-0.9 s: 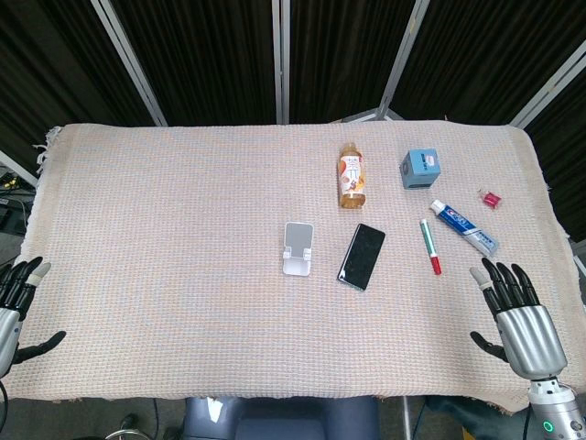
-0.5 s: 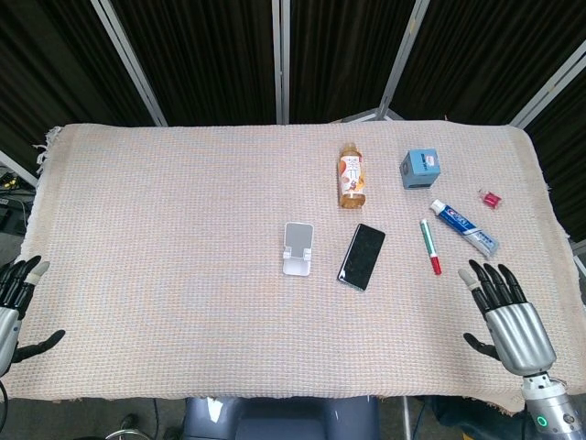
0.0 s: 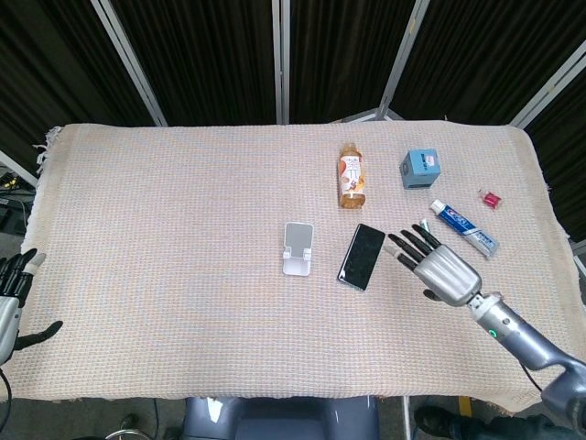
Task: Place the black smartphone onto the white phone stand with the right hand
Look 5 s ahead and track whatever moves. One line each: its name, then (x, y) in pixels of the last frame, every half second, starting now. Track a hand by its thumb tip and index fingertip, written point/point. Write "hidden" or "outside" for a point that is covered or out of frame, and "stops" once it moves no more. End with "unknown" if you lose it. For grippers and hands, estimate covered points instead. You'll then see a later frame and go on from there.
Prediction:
black smartphone: (362, 257) (362, 257) (362, 257) (358, 256) (364, 249) (356, 229) (321, 218) (296, 220) (294, 219) (299, 218) (302, 223)
left robot hand: (61, 323)/(44, 255) (63, 321)/(49, 254) (61, 316)/(47, 250) (62, 315)/(49, 250) (65, 317)/(53, 251) (69, 317)/(57, 251) (67, 316)/(54, 250) (63, 314)/(48, 248) stops
right robot hand: (425, 292)/(385, 247) (376, 269)/(344, 257) (372, 269)/(330, 260) (369, 267)/(331, 263) (375, 261)/(340, 257) (367, 245)/(333, 248) (335, 236)/(299, 246) (312, 234)/(276, 250) (311, 231)/(275, 249) (316, 231)/(280, 247) (318, 235)/(283, 251)

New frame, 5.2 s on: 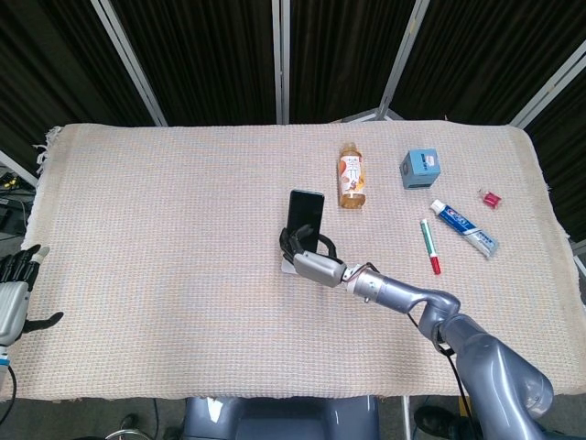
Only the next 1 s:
right robot hand: (319, 236)/(284, 252) (322, 235)/(274, 247) (336, 232)/(283, 243)

